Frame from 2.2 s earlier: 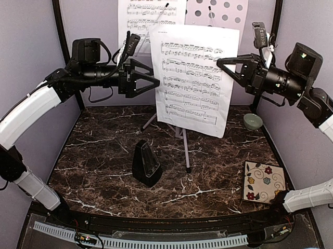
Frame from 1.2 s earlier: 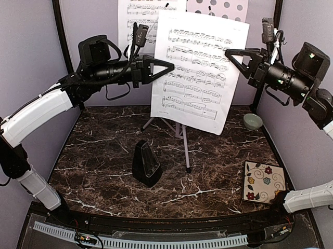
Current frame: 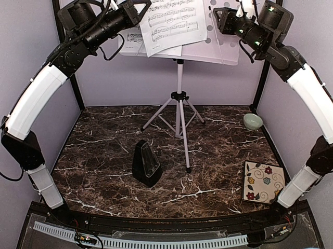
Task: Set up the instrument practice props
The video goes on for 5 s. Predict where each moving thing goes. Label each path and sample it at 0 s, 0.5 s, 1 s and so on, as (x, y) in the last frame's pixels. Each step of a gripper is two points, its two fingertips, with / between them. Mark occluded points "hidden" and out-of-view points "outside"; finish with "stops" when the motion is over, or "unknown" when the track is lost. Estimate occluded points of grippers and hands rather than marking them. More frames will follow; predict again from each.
loose sheet music page: (170, 15) (171, 15) (170, 15) (176, 16) (185, 17) (196, 19) (201, 21) (204, 22) (206, 22) stops
robot's left gripper: (149, 2)/(149, 2) (149, 3)/(150, 3) (149, 3)/(150, 3) (152, 3)/(152, 3) (163, 7)/(163, 7) (179, 14)/(180, 14) (177, 12)/(183, 13) (180, 17)/(183, 17) (181, 18)/(182, 18) (184, 18)/(185, 18) (185, 19)/(186, 19)
robot's right gripper: (215, 10)/(223, 11) (211, 19)/(217, 20) (210, 22)/(211, 22) (211, 22)/(211, 22) (208, 21)/(208, 21) (206, 22)/(206, 22) (208, 23)/(208, 23) (205, 30)/(206, 30) (206, 30)/(206, 30) (203, 34)/(203, 34) (202, 33)/(210, 31)

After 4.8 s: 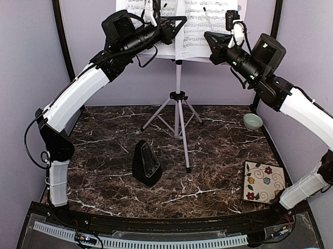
robot's left gripper: (185, 19)/(186, 19) (185, 19)/(186, 19) (185, 19)/(186, 19) (188, 21)/(188, 21) (188, 20)/(189, 21) (185, 17)/(191, 19) (166, 20)/(177, 23) (137, 50)/(150, 52) (121, 93)/(133, 95) (121, 137)/(131, 141) (115, 165)/(124, 169)
robot's right gripper: (205, 34)/(205, 34) (207, 25)/(217, 24) (206, 29)/(214, 28) (209, 30)/(209, 30) (208, 30)/(208, 30) (206, 30)/(209, 30) (207, 29)/(221, 28) (222, 34)/(245, 36) (231, 78)/(253, 82) (204, 126)/(223, 123) (166, 130)/(183, 121)

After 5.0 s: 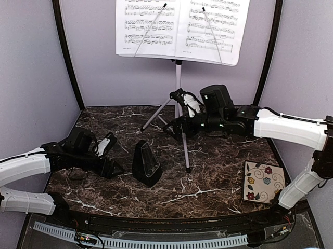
robot's left gripper: (114, 167)/(124, 171) (117, 179)/(128, 186) (124, 177)/(135, 186) (131, 173)/(142, 182) (131, 172)/(143, 182) (132, 172)/(142, 180) (133, 173)/(141, 179) (133, 174)/(140, 181) (130, 172)/(140, 184) (133, 171)/(143, 184) (135, 171)/(142, 181)
robot's right gripper: (164, 130)/(180, 120) (138, 139)/(155, 128) (137, 145)/(152, 134) (137, 146)/(151, 137) (137, 147)/(151, 137) (137, 147)/(151, 138) (137, 148)/(150, 138) (137, 147)/(149, 139) (137, 147)/(149, 139) (138, 147)/(148, 140) (138, 148)/(147, 142)

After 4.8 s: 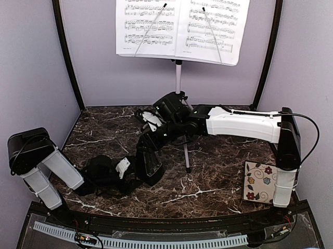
black pyramid metronome: (149, 164) (150, 163) (150, 163) (150, 163) (150, 163) (150, 163) (148, 164) (145, 165) (137, 165) (134, 165) (134, 165)
robot's left gripper: (135, 171)/(143, 182) (135, 171)/(142, 180) (134, 163)/(143, 176) (124, 166)/(133, 173) (122, 174)/(128, 176) (130, 173)/(135, 174) (140, 152)/(144, 152) (119, 139)/(130, 138) (106, 152)/(118, 150) (110, 158)/(125, 161) (117, 154)/(135, 158)
robot's right gripper: (138, 148)/(147, 141) (138, 148)/(146, 142) (136, 149)/(151, 138) (164, 129)/(173, 124) (170, 149)/(172, 147) (163, 155)/(165, 153) (160, 165)/(163, 163) (158, 175)/(160, 172) (144, 172)/(147, 168) (150, 173)/(157, 165) (150, 167)/(159, 159)

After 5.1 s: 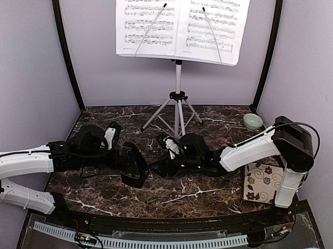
black pyramid metronome: (134, 165) (134, 164) (133, 154) (135, 141) (134, 140) (134, 140) (134, 140) (135, 140) (136, 139) (138, 144) (143, 153)
robot's left gripper: (118, 153)/(136, 157) (125, 150)/(138, 152) (125, 143)/(139, 147) (131, 122)/(145, 129) (130, 123)/(144, 131) (130, 123)/(145, 131) (131, 122)/(145, 129) (130, 123)/(144, 129) (128, 124)/(142, 131) (132, 126)/(145, 132) (137, 139)/(149, 145)
robot's right gripper: (150, 167)/(159, 159) (151, 167)/(160, 161) (152, 164)/(160, 159) (151, 157)/(159, 151) (146, 151)/(153, 144) (145, 151)/(150, 145) (148, 148)/(148, 148) (151, 145)/(151, 145) (153, 141)/(153, 141) (156, 144)/(159, 144) (163, 143)/(174, 139)

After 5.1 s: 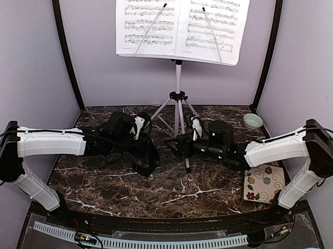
robot's left gripper: (140, 139)/(152, 145) (142, 137)/(159, 145) (132, 139)/(146, 147) (139, 141)/(151, 151) (140, 138)/(151, 146) (142, 137)/(149, 143) (140, 139)/(147, 145) (139, 140)/(146, 146) (142, 138)/(149, 145) stops
robot's right gripper: (165, 142)/(176, 138) (166, 137)/(180, 133) (155, 124)/(169, 121) (146, 131)/(159, 130) (147, 131)/(159, 131) (148, 131)/(159, 131) (147, 134)/(158, 132) (147, 135)/(158, 132) (149, 134)/(160, 131) stops

